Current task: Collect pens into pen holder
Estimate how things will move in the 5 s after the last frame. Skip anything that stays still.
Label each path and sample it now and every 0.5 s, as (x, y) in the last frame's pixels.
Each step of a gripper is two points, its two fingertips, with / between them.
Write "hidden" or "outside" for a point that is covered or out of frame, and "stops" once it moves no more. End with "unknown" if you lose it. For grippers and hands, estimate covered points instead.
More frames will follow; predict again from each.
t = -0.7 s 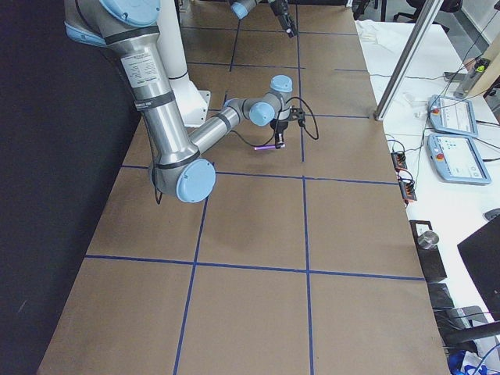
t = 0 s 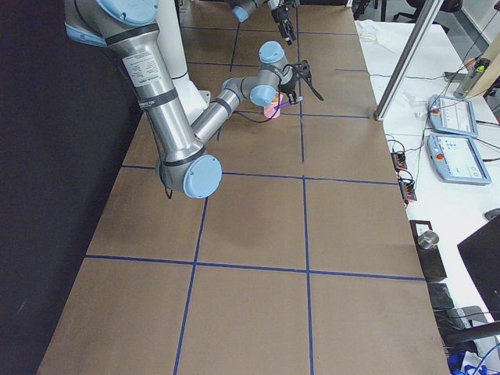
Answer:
purple pen: (288, 104) (283, 92) (279, 89) (277, 92) (275, 97) (274, 101) stops
robot's left gripper: (294, 42)/(290, 46) (294, 44)/(291, 49) (293, 45)/(289, 50) (292, 45)/(288, 51) (291, 46)/(288, 51) (291, 46)/(288, 51) (293, 40)/(289, 45) (296, 25)/(293, 31) (299, 5)/(297, 14) outside/(295, 3) outside
robot's right gripper: (294, 100)/(295, 104) (292, 82)/(293, 85) (286, 81)/(288, 83) (282, 86)/(283, 89) (280, 85)/(282, 88) (278, 76)/(283, 86) (274, 68)/(281, 81) (282, 84)/(288, 95) (300, 116)/(305, 129) (300, 160)/(305, 178) (285, 195)/(289, 219)

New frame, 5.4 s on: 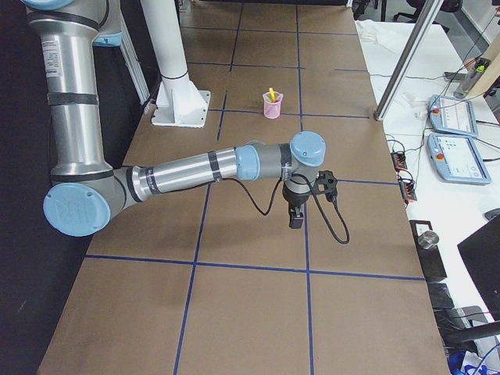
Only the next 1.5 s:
robot's right gripper: (288, 202)/(291, 227) (273, 230)/(270, 258) (263, 252)/(260, 282) (263, 254)/(259, 283)

